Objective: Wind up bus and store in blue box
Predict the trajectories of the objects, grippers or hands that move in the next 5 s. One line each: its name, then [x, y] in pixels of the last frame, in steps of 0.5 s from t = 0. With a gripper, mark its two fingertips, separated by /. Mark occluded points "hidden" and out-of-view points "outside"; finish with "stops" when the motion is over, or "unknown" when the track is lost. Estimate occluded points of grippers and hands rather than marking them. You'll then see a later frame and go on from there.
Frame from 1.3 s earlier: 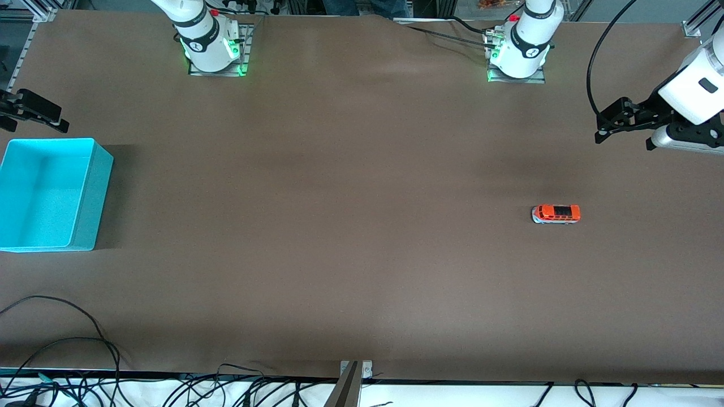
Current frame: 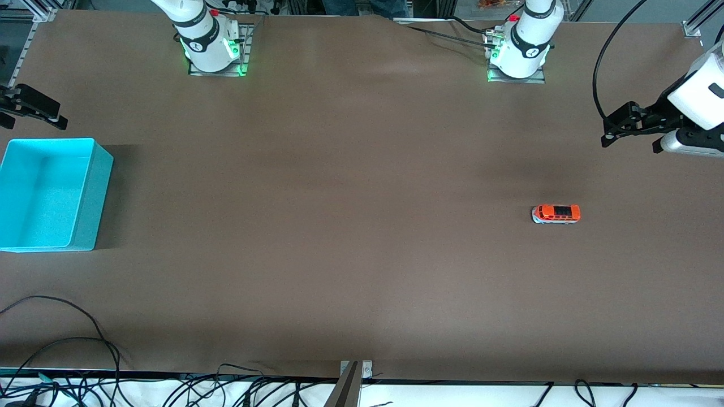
robot's left gripper: [605, 142]/[652, 148] [605, 143]/[651, 149] [604, 144]/[651, 150] [604, 145]/[650, 150] [604, 145]/[650, 150] [603, 145]/[650, 151] [581, 149]/[625, 157] [590, 147]/[629, 171] [603, 158]/[628, 192] [572, 188]/[585, 221] [565, 193]/[571, 224]

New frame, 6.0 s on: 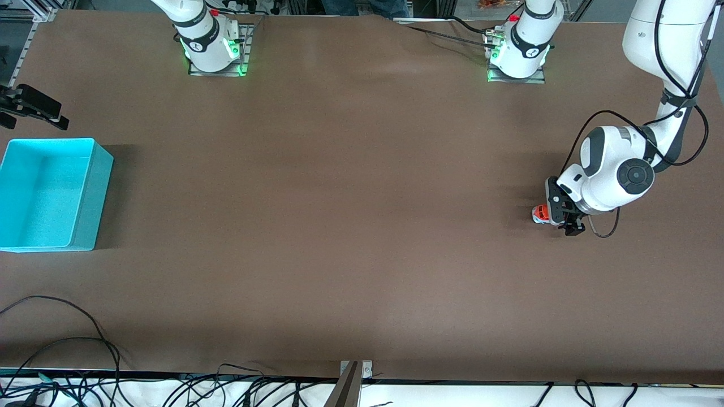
orange toy bus: [555, 214] [555, 214] [555, 214] [559, 213] [574, 212] [590, 211] [605, 210] [613, 210] [621, 209] [602, 209] [539, 210]
robot's left gripper: [558, 198]/[561, 227] [555, 205]/[557, 221] [555, 205]/[557, 221] [557, 205]/[559, 221] [572, 204]/[575, 220] [587, 203]/[590, 219] [604, 202]/[607, 218] [618, 202]/[621, 218] [621, 202]/[624, 218] [619, 198]/[624, 226] [633, 197]/[640, 229]

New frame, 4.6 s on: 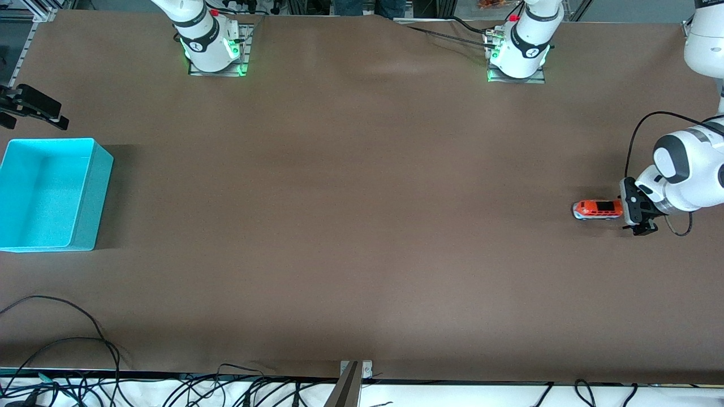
orange toy bus: [597, 209] [525, 210] [406, 210] [256, 211] [119, 214] stops
robot's left gripper: [620, 199]/[625, 227] [633, 197]/[641, 230] [602, 189]/[615, 223] [599, 167]/[623, 200] [598, 162]/[629, 193] [607, 174]/[647, 198] [609, 144]/[656, 159] [608, 125]/[656, 137] [605, 125]/[652, 137] [602, 127]/[648, 137] [601, 125]/[647, 132]
robot's right gripper: [16, 124]/[64, 125] [16, 124]/[64, 125] [16, 124]/[64, 125] [16, 124]/[64, 125] [16, 124]/[64, 125] [15, 124]/[64, 125] [16, 124]/[64, 125] [16, 124]/[64, 125] [15, 124]/[64, 125] [24, 127]/[71, 128] [51, 141]/[94, 141]

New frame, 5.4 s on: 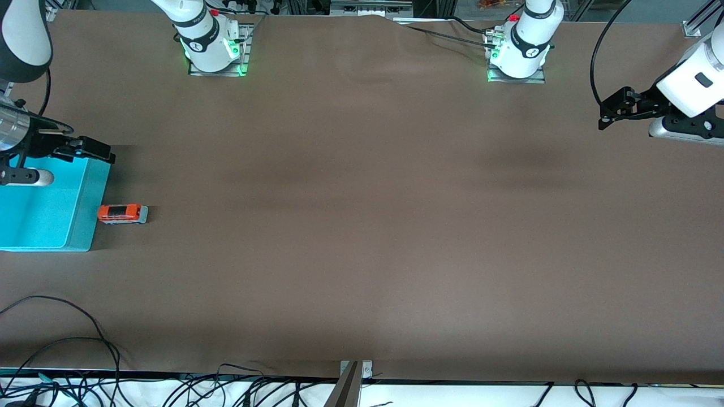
orange toy bus: [122, 214] [122, 214] [122, 214] [122, 214] [122, 214] [122, 214] [123, 212] [122, 211] [120, 209] [115, 197] [89, 184]
robot's right gripper: [73, 158]/[111, 159] [91, 176]/[127, 177] [100, 186]/[134, 189] [107, 192]/[138, 198] [112, 195]/[130, 216] [115, 200]/[124, 225] [118, 201]/[126, 225] [121, 210]/[125, 225] [114, 216]/[119, 229] [111, 203]/[120, 216] [89, 191]/[106, 197]

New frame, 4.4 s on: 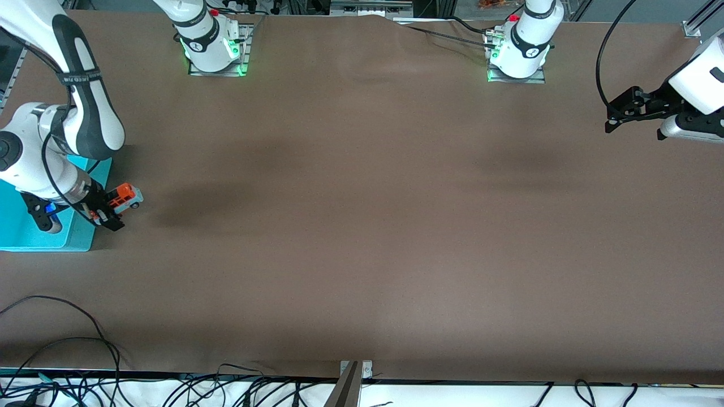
orange toy bus: [120, 200] [94, 187] [68, 173] [48, 162] [44, 162] [49, 169] [55, 172] stops
robot's right gripper: [112, 206]/[120, 220] [98, 193]/[115, 201] [56, 179]/[77, 183] [46, 166]/[66, 169] [36, 162]/[56, 164] [44, 176]/[63, 179] [46, 179]/[71, 183] [39, 181]/[74, 185] [34, 159]/[69, 166] [16, 141]/[51, 149] outside/[41, 114]

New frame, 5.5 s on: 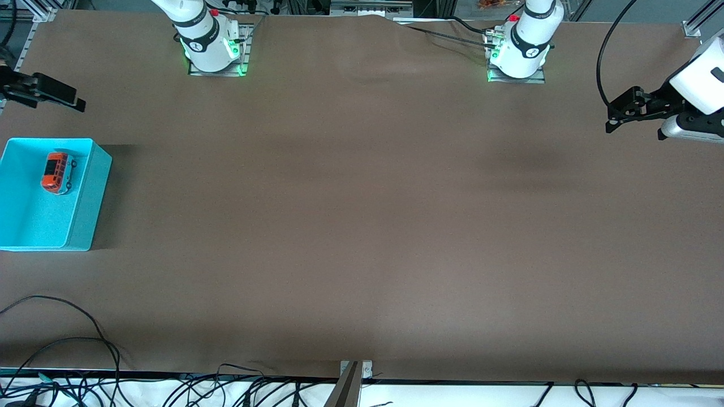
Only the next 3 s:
robot's right gripper: [38, 103]/[82, 107] [63, 115]/[107, 122] [52, 107]/[103, 109] [50, 105]/[102, 105] [57, 105]/[104, 104] [49, 102]/[96, 103] [41, 104]/[88, 106]

